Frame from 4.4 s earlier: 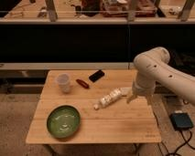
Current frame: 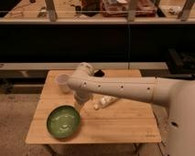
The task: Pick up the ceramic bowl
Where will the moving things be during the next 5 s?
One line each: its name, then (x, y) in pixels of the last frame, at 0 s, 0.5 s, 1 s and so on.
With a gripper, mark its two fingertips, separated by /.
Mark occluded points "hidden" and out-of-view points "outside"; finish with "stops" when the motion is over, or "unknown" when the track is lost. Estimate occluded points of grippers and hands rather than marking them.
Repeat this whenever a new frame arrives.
green ceramic bowl: (63, 122) (63, 122) (63, 122) (63, 122) (63, 122) (63, 122) (63, 122) (63, 122) (63, 122) (62, 123) (60, 120)
robot's right gripper: (90, 99)/(78, 111) (87, 98)/(77, 112) (84, 100)/(75, 115) (79, 104)/(73, 119) (80, 102)/(71, 115) (82, 103)/(70, 113) (80, 103)/(68, 112) (79, 107)/(67, 113) (77, 108)/(66, 114) (73, 109)/(68, 112) (72, 107)/(71, 108)

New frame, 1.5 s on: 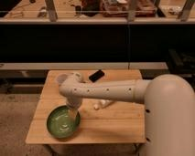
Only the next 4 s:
green ceramic bowl: (63, 122) (63, 122) (63, 122) (63, 122) (63, 122) (63, 122) (62, 123) (60, 120) (57, 111)
robot's right gripper: (79, 104)/(73, 119) (80, 102)/(71, 115) (82, 103)/(70, 113) (80, 103)/(68, 112) (79, 107)/(67, 113) (77, 108)/(66, 114) (73, 109)/(68, 112) (72, 107)/(71, 108) (71, 97)/(70, 98)

